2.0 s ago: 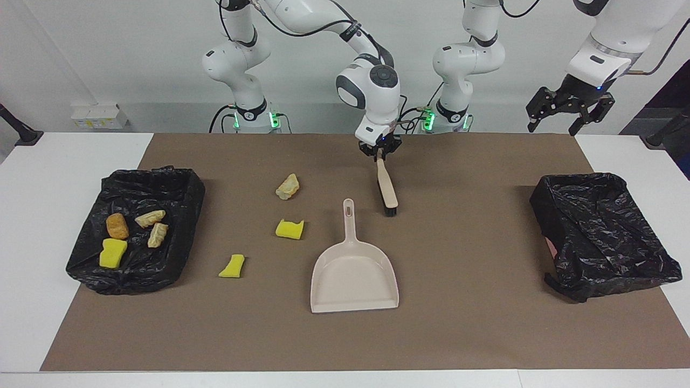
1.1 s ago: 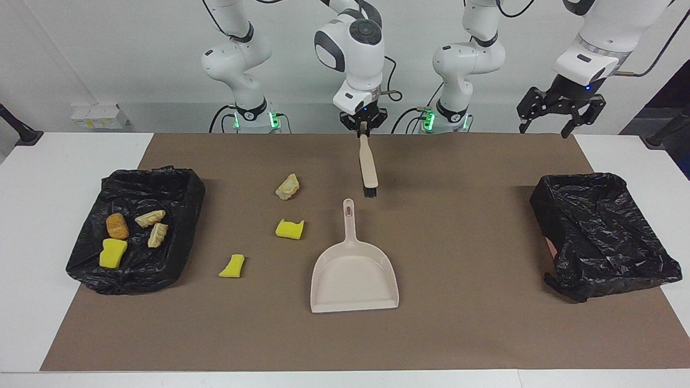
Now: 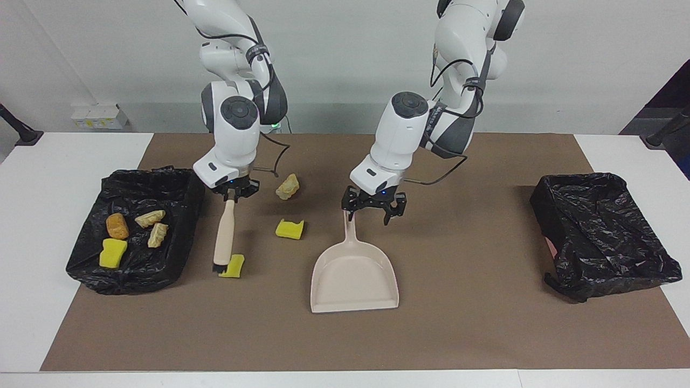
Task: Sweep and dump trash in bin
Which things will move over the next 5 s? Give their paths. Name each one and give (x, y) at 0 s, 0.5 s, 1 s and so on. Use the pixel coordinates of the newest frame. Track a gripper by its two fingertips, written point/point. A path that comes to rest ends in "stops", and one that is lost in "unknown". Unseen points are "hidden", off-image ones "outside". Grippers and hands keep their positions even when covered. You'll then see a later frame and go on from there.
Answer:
beige hand brush: (224, 233) (212, 255) (246, 246) (278, 231) (256, 220) (252, 209) (264, 204) (288, 215) (318, 213) (340, 200) (291, 190)
beige dustpan: (354, 269) (354, 269) (354, 269) (351, 272) (364, 271) (384, 246) (386, 219) (385, 212) (382, 211) stops
yellow sponge piece: (290, 228) (290, 228) (290, 228) (309, 221) (310, 220) (311, 220) (312, 218) (314, 218) (340, 216) (373, 209) (371, 208)
yellow sponge piece: (232, 266) (232, 266) (258, 246) (289, 225) (278, 236) (283, 237) (309, 236) (312, 236) (338, 233) (368, 227) (366, 224)
robot's left gripper: (353, 219)/(386, 223) (332, 213)/(362, 217) (335, 219)/(363, 222) (346, 225)/(356, 226) (377, 220)/(388, 224) (424, 207)/(432, 215) (430, 191)/(434, 199) (426, 188)/(430, 196) (424, 188)/(428, 196) stops
robot's right gripper: (228, 197)/(237, 199) (205, 224)/(213, 224) (228, 220)/(235, 217) (256, 204)/(263, 200) (237, 194)/(245, 191) (243, 179)/(251, 178) (256, 176)/(264, 175) (283, 188)/(291, 187) (317, 187)/(324, 186) (334, 172)/(341, 170) (295, 159)/(302, 160)

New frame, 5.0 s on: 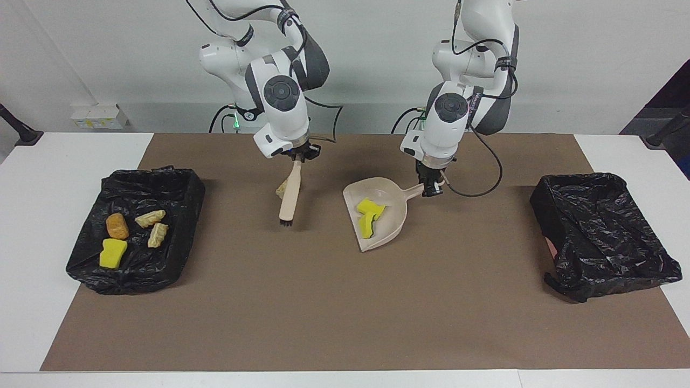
beige hand brush: (291, 191) (271, 174) (281, 181) (306, 201) (343, 199) (354, 188) (361, 176) (367, 164) (366, 159) stops
beige dustpan: (378, 210) (377, 207) (377, 207) (377, 207) (378, 207) (415, 213) (458, 220) (508, 225) (624, 211) (650, 209) (654, 208)
yellow sponge piece: (371, 208) (370, 205) (370, 205) (370, 205) (385, 205) (422, 209) (462, 213) (509, 216) (613, 201) (645, 203) (620, 208)
yellow sponge piece: (367, 224) (365, 222) (364, 222) (364, 222) (372, 218) (415, 225) (463, 233) (518, 239) (636, 223) (665, 224) (635, 228)
tan bread chunk: (288, 186) (288, 186) (293, 188) (318, 207) (359, 201) (399, 210) (439, 220) (486, 228) (596, 217) (618, 224) (596, 255)
robot's left gripper: (421, 188)/(425, 196) (420, 187)/(423, 195) (420, 186)/(423, 194) (420, 186)/(424, 194) (421, 186)/(425, 194) (427, 188)/(432, 195) (456, 187)/(465, 194) (527, 176)/(538, 181) (615, 158)/(627, 161) (668, 152)/(684, 154) (687, 148)/outside
robot's right gripper: (295, 159)/(302, 160) (286, 145)/(292, 149) (295, 155)/(301, 159) (318, 175)/(324, 178) (338, 175)/(345, 174) (318, 177)/(326, 175) (338, 161)/(346, 160) (362, 142)/(368, 142) (357, 142)/(378, 142) (330, 152)/(360, 151) (249, 174)/(284, 169)

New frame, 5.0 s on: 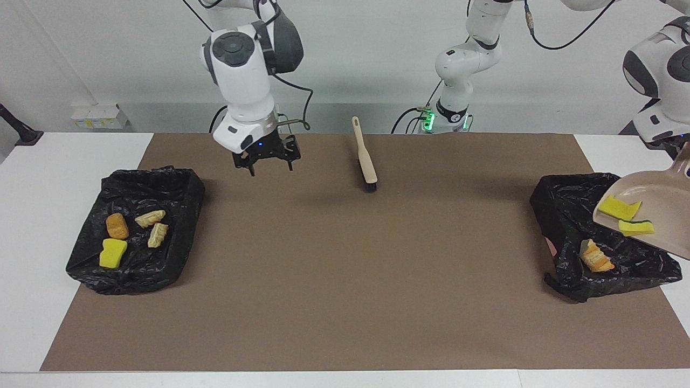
beige dustpan: (653, 208) (655, 204) (646, 208) (649, 207) (648, 199) (605, 208) (513, 230) (420, 248) (384, 259) (373, 257) (371, 255)
yellow sponge piece: (620, 208) (619, 206) (611, 210) (606, 219) (605, 226) (614, 236) stops
yellow sponge piece: (636, 227) (613, 233) (599, 230) (598, 231) (598, 230) (597, 228) hidden (597, 228) stops
robot's left gripper: (686, 148)/outside outside (689, 142)/outside (672, 146)/(687, 152) outside (619, 147)/(635, 151) (504, 174)/(518, 175) (400, 197)/(412, 196) (371, 212)/(381, 211) (363, 211)/(373, 212) (358, 210)/(381, 211)
robot's right gripper: (252, 174)/(287, 169) (178, 162)/(216, 160) (156, 140)/(195, 139) (160, 138)/(200, 137) stops

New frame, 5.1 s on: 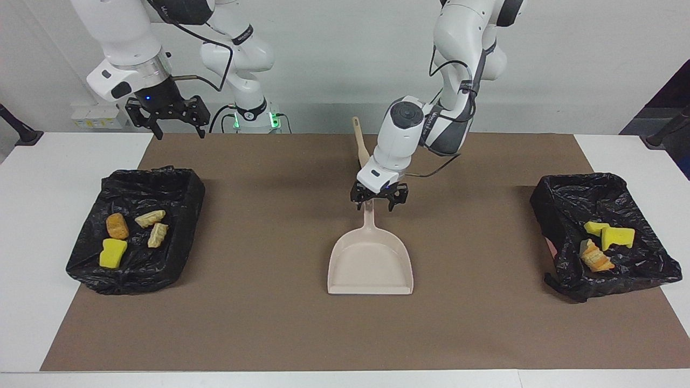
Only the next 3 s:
robot's left gripper: (361, 209)/(389, 210) (416, 201)/(448, 201) (471, 174)/(504, 176) (518, 167)/(551, 168) (541, 154)/(579, 155) (542, 131)/(580, 131) (530, 126)/(567, 126)

